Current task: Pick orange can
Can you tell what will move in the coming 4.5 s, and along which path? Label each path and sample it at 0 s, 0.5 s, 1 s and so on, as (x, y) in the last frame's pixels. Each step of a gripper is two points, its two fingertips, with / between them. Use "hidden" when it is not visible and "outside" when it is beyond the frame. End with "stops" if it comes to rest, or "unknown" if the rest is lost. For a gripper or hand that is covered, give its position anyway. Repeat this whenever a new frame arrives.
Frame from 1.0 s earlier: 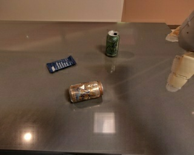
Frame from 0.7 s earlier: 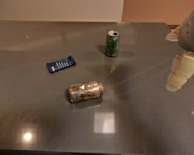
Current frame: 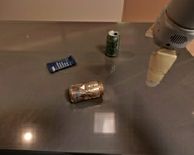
robot gripper: (151, 85)/(149, 36) (132, 83)/(130, 36) (117, 85)/(116, 40) (106, 90)/(105, 47) (101, 100)/(99, 58) (97, 106)/(94, 66) (93, 106)/(90, 74) (89, 103)/(86, 83) (88, 101)/(84, 86) (88, 98)/(85, 83)

